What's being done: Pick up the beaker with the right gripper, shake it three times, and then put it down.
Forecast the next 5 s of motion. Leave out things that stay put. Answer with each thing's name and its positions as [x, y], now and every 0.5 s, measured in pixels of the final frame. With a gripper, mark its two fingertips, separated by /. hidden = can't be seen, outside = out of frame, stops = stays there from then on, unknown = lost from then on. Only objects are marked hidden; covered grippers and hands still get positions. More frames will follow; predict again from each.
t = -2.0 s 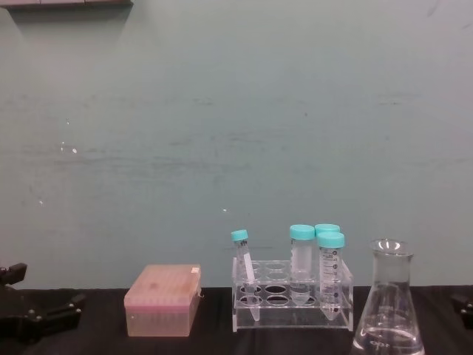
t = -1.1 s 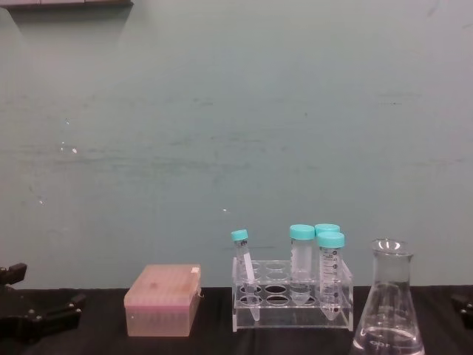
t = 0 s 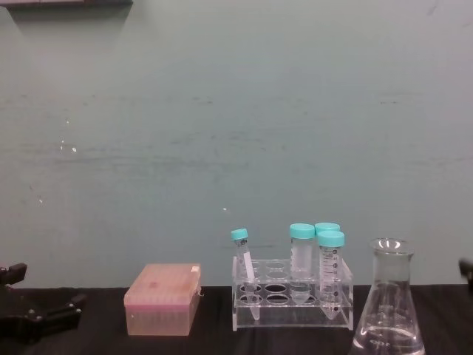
robot's right gripper: [462, 279]/outside [438, 164]/outside [380, 190]/[428, 184] [374, 235]/[424, 228] [371, 270]/[421, 259] [364, 289]/[413, 274] [358, 295]/[408, 277] [355, 297]/[404, 279] [347, 301]/[396, 282] [347, 302]/[395, 282] [356, 297]/[385, 285]

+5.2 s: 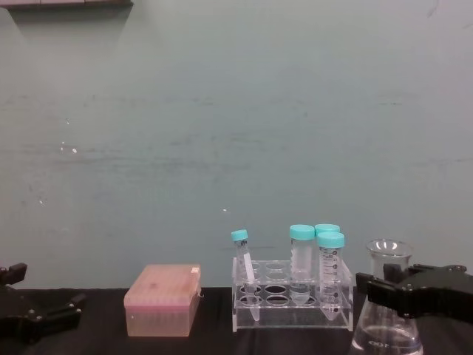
glass conical flask with liquid: [387, 314] [389, 308] [392, 296] [384, 279] [376, 263] [393, 245] [425, 233] [435, 237] [428, 251] [417, 268] [406, 285]
robot's right gripper: [360, 295]/[382, 286] [360, 295]/[382, 286] [368, 263]/[391, 257] [353, 219]/[376, 217] [390, 202]/[405, 225] [393, 207]/[413, 220] [384, 223]/[399, 195] [402, 242]/[411, 210] [373, 240]/[391, 219] [383, 244]/[405, 232] [377, 254]/[400, 244]

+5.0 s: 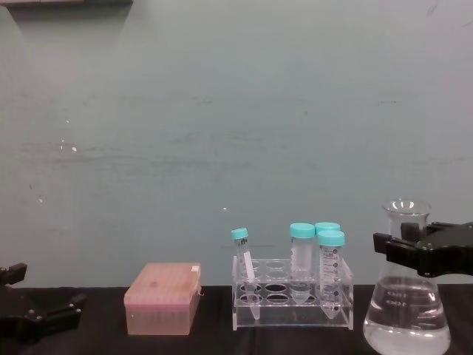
glass conical flask with liquid: [406, 285] [406, 285] [404, 283] [396, 279] [415, 267] [435, 256] [445, 248] [420, 259] [416, 265] [417, 267] [393, 257]
robot's right gripper: [377, 254]/[400, 244] [377, 254]/[399, 244] [378, 253]/[400, 243] [376, 221]/[395, 230] [381, 218]/[395, 239] [398, 251]/[417, 231] [414, 250]/[425, 220] [389, 227]/[411, 217] [391, 234]/[413, 227] [391, 234]/[413, 226] [388, 202]/[403, 218]

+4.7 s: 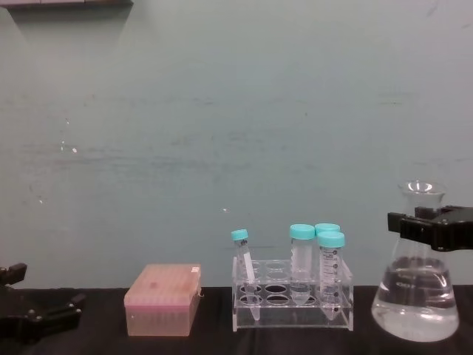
glass conical flask with liquid: [417, 267] [378, 250] [406, 257] [458, 237] [453, 240] [422, 260] [415, 269] [417, 268] [408, 274] [393, 284] [403, 299]
robot's right gripper: [391, 233]/[413, 227] [391, 198]/[403, 220] [397, 211]/[417, 221] [424, 237]/[435, 209] [420, 232]/[434, 207] [396, 228]/[417, 220] [389, 237]/[410, 229] [390, 236]/[411, 228] [379, 236]/[400, 228] [367, 251]/[388, 243] [378, 266]/[398, 259]

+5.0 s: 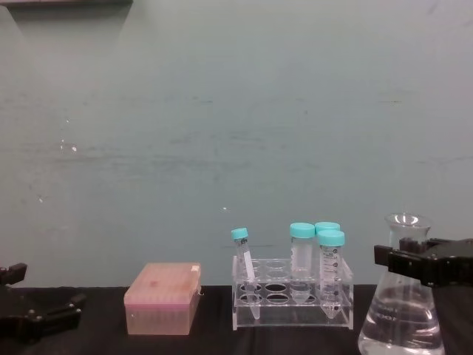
glass conical flask with liquid: [403, 299] [395, 307] [395, 311] [389, 311] stops
robot's right gripper: [378, 266]/[398, 259] [371, 276]/[392, 268] [370, 281]/[390, 272] [365, 282]/[385, 274] [360, 284]/[380, 276] [358, 288]/[378, 280] [360, 288]/[380, 280] [359, 288]/[380, 279] [349, 292]/[389, 275] [354, 292]/[398, 274] [364, 275]/[407, 261]

